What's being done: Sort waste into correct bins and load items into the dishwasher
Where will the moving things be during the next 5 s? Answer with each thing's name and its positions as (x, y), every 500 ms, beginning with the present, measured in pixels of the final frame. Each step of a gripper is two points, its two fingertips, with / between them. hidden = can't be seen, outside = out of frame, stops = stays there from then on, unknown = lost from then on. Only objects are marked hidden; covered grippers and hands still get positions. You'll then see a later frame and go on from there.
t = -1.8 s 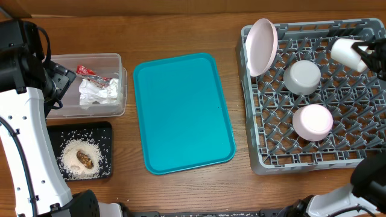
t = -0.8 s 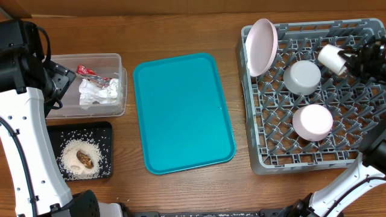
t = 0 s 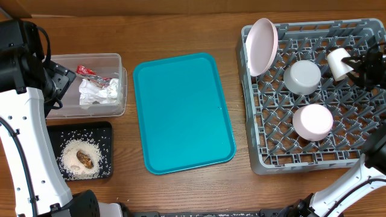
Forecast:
white cup: (340, 64) (343, 72) (343, 77) (343, 78) (343, 79) (344, 81) (346, 84) stops
robot's right gripper: (343, 61)/(344, 69) (356, 72)/(357, 81) outside (357, 49)/(357, 50) (340, 65)/(340, 65) (349, 73)/(349, 73) (359, 82)/(359, 82) (372, 72)/(372, 72) (365, 87)/(366, 88) (319, 117)/(344, 142) (317, 118)/(338, 147)

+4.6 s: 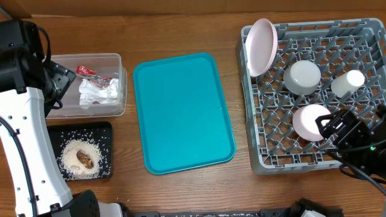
robot's right gripper: (316, 120)/(340, 147) (317, 118)/(337, 147) (308, 106)/(331, 131) (277, 106)/(300, 118) (273, 111)/(295, 116) (274, 121)/(297, 120) (279, 121)/(303, 119) (286, 120)/(315, 122) stops

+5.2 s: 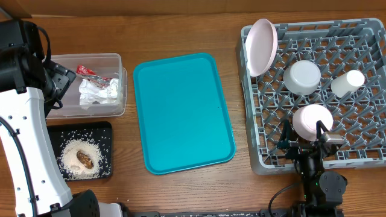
robot's left gripper: (41, 117)/(63, 84) (48, 121)/(75, 92) (59, 145)/(88, 118) (80, 135)/(110, 120) (100, 135)/(128, 126) (103, 133)/(131, 128) (103, 128)/(133, 125) (92, 121)/(126, 120) (96, 129)/(127, 126) stops

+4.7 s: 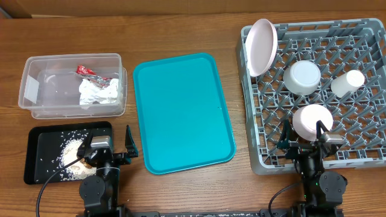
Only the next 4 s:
robot's left gripper: (94, 129)/(127, 126) (99, 128)/(131, 126) (102, 127)/(135, 127) stops

